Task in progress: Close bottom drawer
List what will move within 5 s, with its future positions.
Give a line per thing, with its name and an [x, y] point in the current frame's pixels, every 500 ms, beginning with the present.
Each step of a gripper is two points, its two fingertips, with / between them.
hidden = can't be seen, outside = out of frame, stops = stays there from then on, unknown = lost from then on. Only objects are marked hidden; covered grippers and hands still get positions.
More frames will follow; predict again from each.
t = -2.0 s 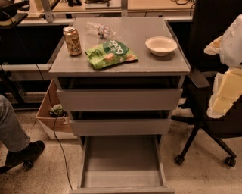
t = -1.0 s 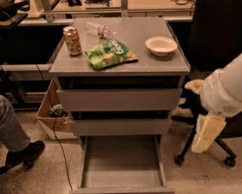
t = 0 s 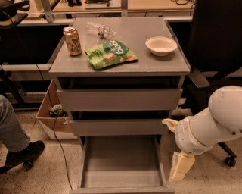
robot gripper: [163, 121]/[172, 181] [155, 133]/[163, 186] [147, 144]/[154, 191] [141, 154]/[146, 192] [138, 163]/[141, 188] [135, 172]/[136, 184] [135, 177]/[135, 183] [135, 170]/[138, 191] [137, 169]/[140, 192] [139, 171]/[141, 192] [140, 173]/[141, 192]

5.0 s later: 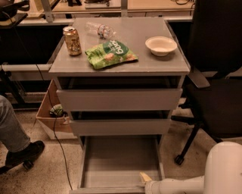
gray drawer: [122, 167] [122, 166] [122, 165] [122, 163] [121, 161] [121, 156] [121, 153] stops
robot gripper: [140, 173]/[141, 192] [137, 171]/[140, 192] [132, 166]/[136, 192] [128, 165]/[132, 191] [123, 165]/[127, 183] [120, 165]/[121, 172] [116, 160]/[117, 164] [117, 161]/[119, 171] [119, 162]/[120, 177] [128, 171]/[128, 174] [128, 172]/[128, 176]

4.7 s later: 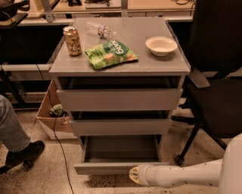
gray drawer: [121, 153] [121, 153] [121, 153] [121, 153] [121, 153] [121, 151] [121, 150] [121, 148] [121, 148] stops
robot gripper: [130, 172]/[130, 176] [128, 173]/[128, 177] [125, 173]/[125, 177] [123, 173]/[123, 176] [121, 170]/[121, 173] [120, 167]/[120, 170] [118, 163]/[118, 166] [115, 161]/[115, 164] [114, 160]/[114, 163] [112, 159]/[112, 162] [104, 157]/[104, 160]

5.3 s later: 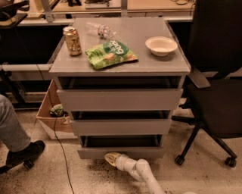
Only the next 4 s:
robot gripper: [105, 155]/[105, 158] [104, 153]/[104, 156] [103, 152]/[103, 155] [100, 149]/[99, 151] [99, 147]/[98, 149] [100, 147]/[99, 149] [102, 147]/[102, 150] [120, 148]/[120, 150] [132, 150]/[132, 153]

